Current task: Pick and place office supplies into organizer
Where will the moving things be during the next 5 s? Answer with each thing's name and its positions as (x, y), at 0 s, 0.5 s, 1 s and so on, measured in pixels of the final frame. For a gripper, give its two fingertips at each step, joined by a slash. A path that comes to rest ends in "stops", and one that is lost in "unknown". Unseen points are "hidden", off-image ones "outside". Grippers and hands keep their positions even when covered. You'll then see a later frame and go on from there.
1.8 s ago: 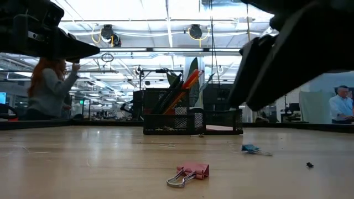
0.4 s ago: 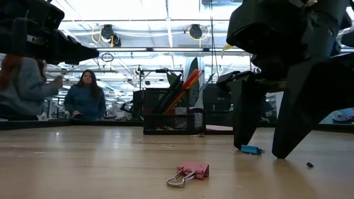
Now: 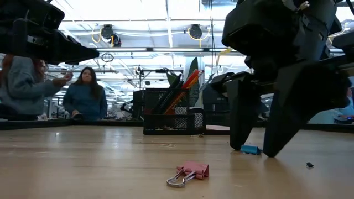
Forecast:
blue binder clip: (252, 150) (247, 149) (224, 94) (161, 47) hidden hidden hidden hidden hidden hidden hidden
black mesh desk organizer: (189, 114) (189, 114) (189, 114) (189, 114) (195, 114) (204, 114) stops
robot's right gripper: (261, 154)/(236, 148) (251, 152)/(242, 150) (232, 94)/(224, 95) (162, 40)/(162, 41) (160, 94)/(161, 94) (170, 98)/(170, 96) (177, 103)/(177, 100) (181, 114)/(181, 110) (178, 112)/(179, 104) (176, 70)/(176, 71) (199, 117)/(198, 113)

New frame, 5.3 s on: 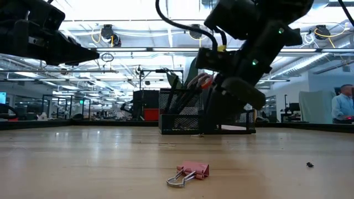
robot's right gripper: (205, 127)/(204, 123) (205, 133)/(204, 130) (204, 132)/(203, 131) (202, 131)/(202, 130) (207, 131)/(207, 131) (190, 95)/(194, 98) (192, 123)/(200, 125) (192, 139)/(200, 139) (208, 153)/(215, 152) (217, 158)/(221, 156) (214, 155)/(216, 154)

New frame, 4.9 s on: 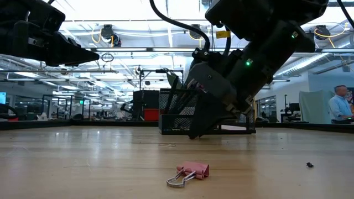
small dark binder clip: (195, 137) (189, 119) (183, 101) hidden hidden hidden hidden hidden hidden hidden hidden
robot's left gripper: (99, 56)/(98, 55) (99, 56)/(97, 55) (99, 56)/(98, 55) (99, 56)/(98, 55) (99, 56)/(97, 55) (99, 56)/(98, 55) (99, 56)/(97, 55) (99, 56)/(97, 55) (96, 50)/(94, 49) (80, 32)/(76, 30) (142, 12)/(137, 6)
robot's right gripper: (215, 156)/(217, 155) (203, 125)/(204, 125) (188, 96)/(190, 95) (186, 97)/(188, 96) (186, 105)/(190, 104) (187, 108)/(193, 107) (175, 62)/(178, 64) (219, 61)/(218, 62) (236, 73)/(236, 73) (245, 86)/(245, 86) (241, 77)/(241, 77)

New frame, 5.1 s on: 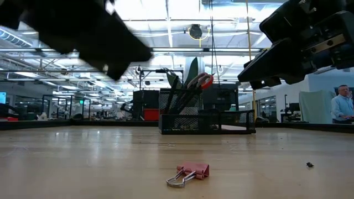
pink binder clip: (189, 173) (189, 173) (189, 173) (189, 173) (189, 173) (184, 167) stops
robot's left gripper: (148, 46)/(143, 40) (156, 106)/(142, 97) (186, 137)/(182, 134) (284, 141)/(292, 135) outside (138, 190)/(134, 196) (140, 168)/(134, 172) (179, 110)/(175, 111) (213, 91)/(179, 97) (208, 89)/(139, 79) (201, 154)/(141, 161)
robot's right gripper: (241, 77)/(241, 77) (238, 70)/(238, 70) (235, 68)/(235, 68) (237, 64)/(237, 64) (241, 62)/(241, 62) (241, 64)/(241, 64) (242, 66)/(242, 66) (242, 67)/(242, 67) (243, 71)/(243, 71) (243, 72)/(243, 72) (245, 76)/(244, 76)

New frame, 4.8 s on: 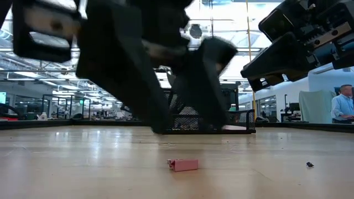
pink binder clip: (183, 165) (183, 165) (183, 165) (193, 163) (202, 149) (205, 98) (197, 86) hidden hidden hidden hidden
robot's left gripper: (219, 122)/(162, 126) (201, 171)/(142, 179) (193, 185)/(141, 195) (181, 188)/(165, 192) (194, 158)/(182, 161) (208, 93)/(204, 96) (194, 84)/(194, 87) (187, 101)/(187, 104) (181, 111)/(181, 114) (183, 118)/(183, 123) (187, 103)/(187, 114)
robot's right gripper: (244, 72)/(243, 72) (244, 77)/(244, 77) (245, 78)/(244, 78) (245, 78)/(245, 78) (247, 84)/(247, 84) (250, 83)/(250, 83) (250, 78)/(250, 79) stops

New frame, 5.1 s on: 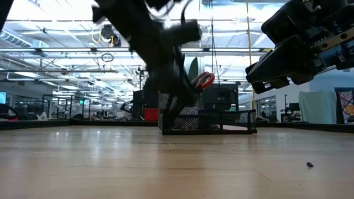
robot's left gripper: (192, 94)/(192, 103) (188, 110)/(188, 111) (178, 129)/(178, 129) (190, 108)/(190, 108) (176, 7)/(176, 7) (117, 19)/(117, 19) (99, 31)/(99, 31) (83, 15)/(83, 15) (84, 23)/(84, 23) (86, 37)/(85, 37) (87, 49)/(86, 49)
robot's right gripper: (249, 77)/(249, 77) (251, 76)/(251, 76) (250, 73)/(249, 74) (256, 58)/(255, 59) (244, 29)/(244, 30) (278, 9)/(278, 9) (278, 21)/(278, 22) (281, 23)/(281, 23) (283, 17)/(283, 18) (267, 54)/(266, 55) (269, 82)/(269, 82)

